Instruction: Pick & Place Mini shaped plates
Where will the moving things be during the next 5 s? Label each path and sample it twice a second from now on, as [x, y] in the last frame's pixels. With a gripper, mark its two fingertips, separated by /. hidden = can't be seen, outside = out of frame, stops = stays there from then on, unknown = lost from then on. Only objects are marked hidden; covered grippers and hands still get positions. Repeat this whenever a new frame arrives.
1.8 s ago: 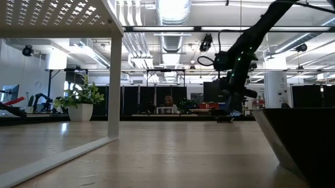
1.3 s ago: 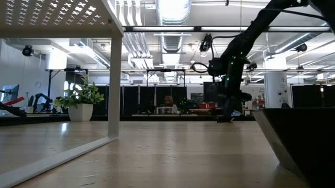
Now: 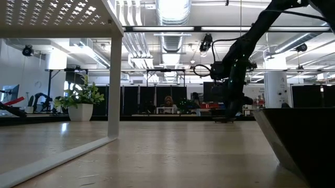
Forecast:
small black mini plate: [224, 120] [221, 116] [215, 91] [200, 45] [181, 15] [165, 1] [164, 0] [164, 0] [165, 0] hidden hidden
robot's right gripper: [226, 118]/[228, 119] [227, 118]/[227, 119] [220, 92]/[220, 92] [211, 44]/[211, 44] [188, 8]/[188, 8] outside outside outside outside outside outside

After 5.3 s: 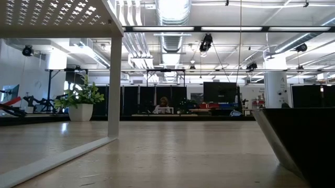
robot's right gripper: outside outside outside outside outside outside outside outside/[248, 6] [300, 20]/[288, 32] [312, 84]/[300, 90] [321, 98]/[306, 105]

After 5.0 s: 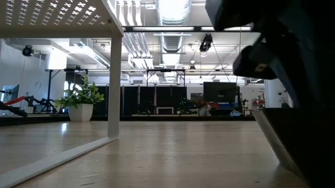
black angular mini plate: [308, 143] [306, 132] [268, 75] [196, 5] [166, 2] [161, 0] [159, 0] [158, 0] [155, 0] [150, 0] hidden
robot's right gripper: [321, 98]/[306, 105] outside/[330, 126] [284, 48]/[284, 48] [204, 13]/[204, 13] outside outside outside outside outside outside outside

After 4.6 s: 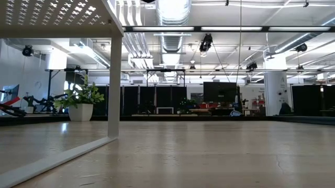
robot's right gripper: outside outside outside outside outside outside outside outside outside outside [325, 21]/[334, 33]

